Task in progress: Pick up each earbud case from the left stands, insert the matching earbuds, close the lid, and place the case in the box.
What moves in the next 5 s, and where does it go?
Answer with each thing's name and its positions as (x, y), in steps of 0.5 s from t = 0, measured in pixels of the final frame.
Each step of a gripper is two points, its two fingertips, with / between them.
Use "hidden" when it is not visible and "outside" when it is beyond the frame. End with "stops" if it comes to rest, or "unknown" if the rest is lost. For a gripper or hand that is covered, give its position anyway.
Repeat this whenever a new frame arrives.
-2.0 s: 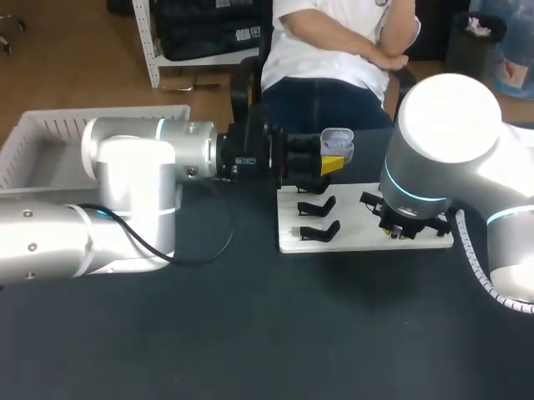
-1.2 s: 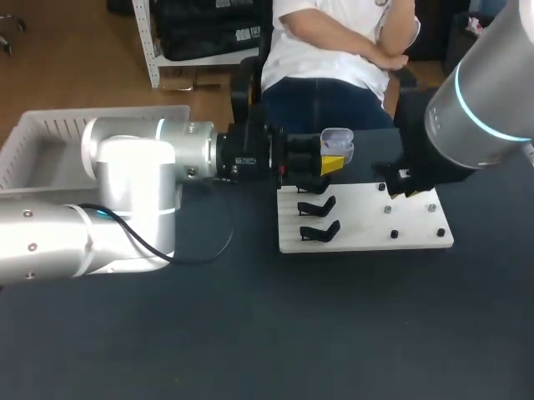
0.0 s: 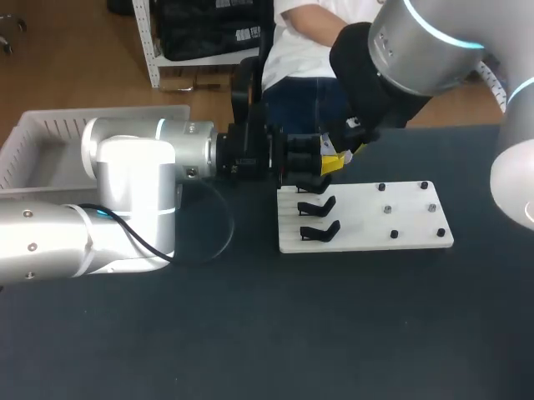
robot's right gripper: (342, 152)/(351, 148) (342, 147)/(351, 142) (329, 142)/(337, 138) (331, 136)/(339, 133) (331, 140)/(339, 136) (332, 141)/(340, 137) (332, 140)/(341, 137) (331, 140)/(339, 137) (331, 140)/(339, 137) (330, 143)/(337, 139) (329, 146)/(336, 142)

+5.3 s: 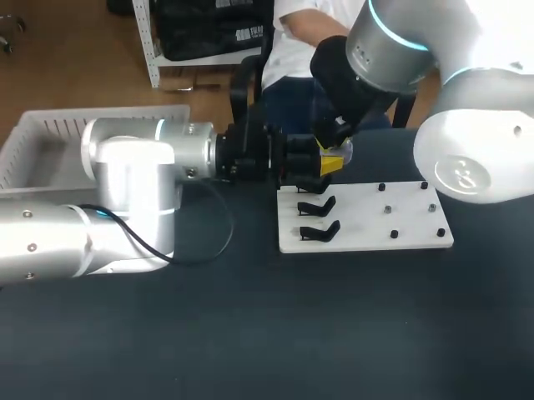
robot's right gripper: (327, 148)/(337, 142) (324, 147)/(339, 139) (324, 142)/(339, 133) (326, 138)/(339, 132) (339, 158)/(348, 154) (333, 153)/(341, 149) (331, 142)/(341, 138) (338, 136)/(348, 132) (338, 112)/(352, 106) (335, 126)/(348, 121) (340, 133)/(355, 129)

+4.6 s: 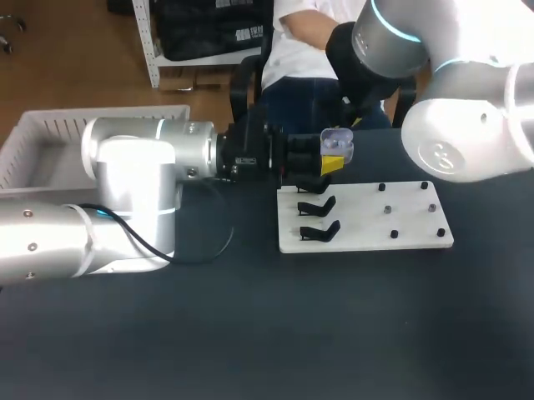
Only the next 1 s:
lavender earbud case: (336, 148) (336, 150) (286, 121)
robot's left gripper: (341, 150)/(342, 159) (341, 150)/(342, 159) (296, 118)/(298, 128)
robot's right gripper: (336, 127)/(350, 123) (342, 131)/(357, 127) (385, 114)/(429, 107)

